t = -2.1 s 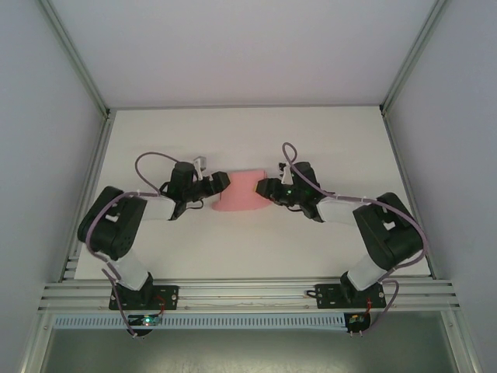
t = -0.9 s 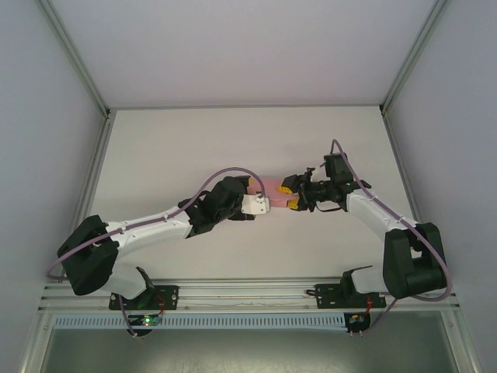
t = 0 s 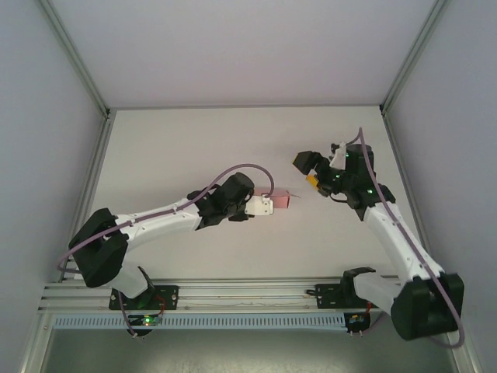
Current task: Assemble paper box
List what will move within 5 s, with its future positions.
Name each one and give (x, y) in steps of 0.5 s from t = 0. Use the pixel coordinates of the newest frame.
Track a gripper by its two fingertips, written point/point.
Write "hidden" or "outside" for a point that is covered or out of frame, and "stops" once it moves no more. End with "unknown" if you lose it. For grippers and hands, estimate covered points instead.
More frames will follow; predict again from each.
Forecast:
pink paper box: (267, 197) (256, 197) (255, 203) stops
robot's left gripper: (254, 195)/(254, 206) (243, 196)/(245, 208) (243, 202)/(244, 212) (243, 202)/(244, 212) (243, 202)/(244, 212) (243, 202)/(245, 213) (243, 202)/(245, 212) (244, 199)/(245, 210) (242, 199)/(244, 210) (242, 198)/(244, 209) (242, 192)/(247, 210)
robot's right gripper: (292, 161)/(306, 176) (300, 164)/(319, 161) (267, 193)/(280, 179) (274, 197)/(283, 187) (276, 192)/(281, 187) (277, 192)/(280, 189) (276, 190)/(277, 190) stops

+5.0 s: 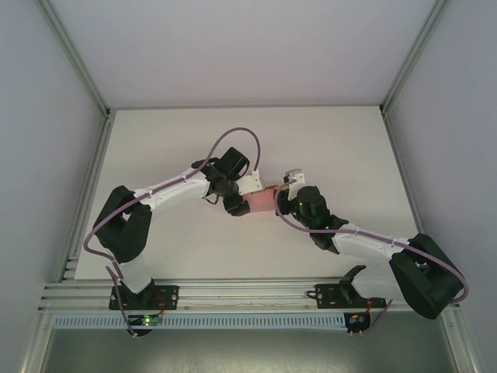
robot's left gripper: (242, 192)/(247, 210) (242, 185)/(252, 210) (232, 181)/(247, 198) (222, 193)/(232, 201) (222, 198)/(224, 199) (224, 198)/(224, 198) (226, 195)/(226, 195) (224, 195)/(224, 195) (226, 194)/(226, 194) (228, 198)/(228, 198) (221, 207)/(235, 207)

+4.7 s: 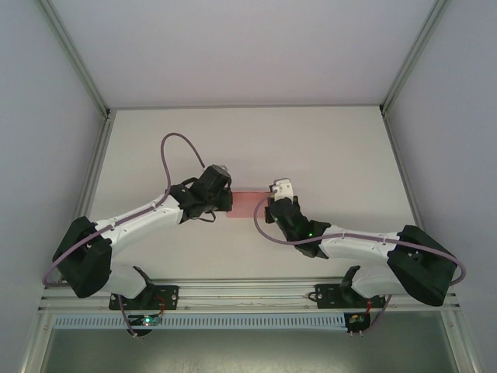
pink paper box: (249, 203) (248, 205) (246, 208) (245, 211) (245, 210) (245, 210) (244, 212) (244, 217) (246, 222) (248, 227) (251, 231)
robot's left gripper: (226, 200)/(230, 200) (223, 210)/(242, 210) (205, 198)/(230, 190) (214, 205)/(232, 194) (225, 201)/(232, 196) (225, 199)/(230, 195) (225, 197)/(229, 194) (224, 197)/(227, 194) (227, 203)/(230, 201) (230, 208)/(234, 207) (230, 210)/(234, 208)
robot's right gripper: (271, 195)/(271, 195) (268, 197)/(268, 197) (267, 197)/(267, 197) (267, 197)/(267, 197) (267, 198)/(267, 198) (266, 201)/(273, 199) (262, 207)/(277, 202) (256, 213)/(270, 203) (247, 226)/(261, 209) (250, 215)/(273, 199) (272, 214)/(294, 210)

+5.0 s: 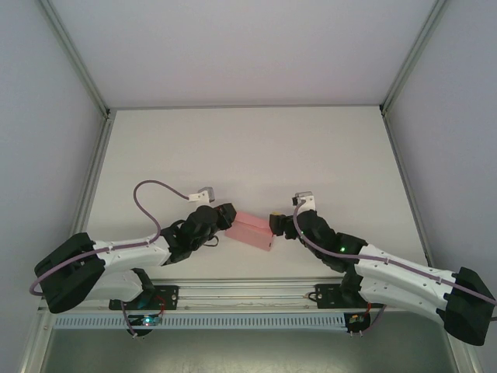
robot's left gripper: (230, 210)/(234, 208) (229, 211)/(233, 209) (232, 210)/(235, 209) (229, 206)/(231, 206) (229, 204)/(231, 204) (228, 204)/(231, 203) (224, 206)/(232, 205) (217, 209)/(236, 209) (206, 197)/(234, 196) (173, 200)/(201, 192) (163, 209)/(190, 200)
robot's right gripper: (272, 214)/(294, 210) (270, 221)/(289, 217) (270, 223)/(283, 217) (266, 220)/(271, 217) (267, 216)/(267, 216) (266, 214)/(268, 213) (266, 215)/(278, 209) (264, 215)/(283, 206) (255, 210)/(278, 195) (244, 229)/(256, 203) (251, 229)/(255, 215)

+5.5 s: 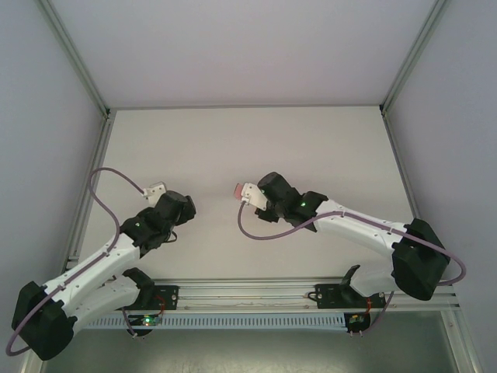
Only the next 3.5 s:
robot's left gripper: (160, 213)/(186, 203) (156, 216)/(183, 205) (158, 217)/(184, 206) (160, 216)/(187, 206) (146, 198)/(175, 188) (135, 187)/(164, 179) (144, 182)/(171, 180) (144, 174)/(171, 171)
robot's right gripper: (257, 204)/(261, 194) (251, 189)/(254, 179) (249, 200)/(250, 184) (249, 217)/(252, 190) (284, 171)/(312, 156) (329, 173)/(358, 174) (314, 178)/(340, 173) (321, 168)/(347, 166)

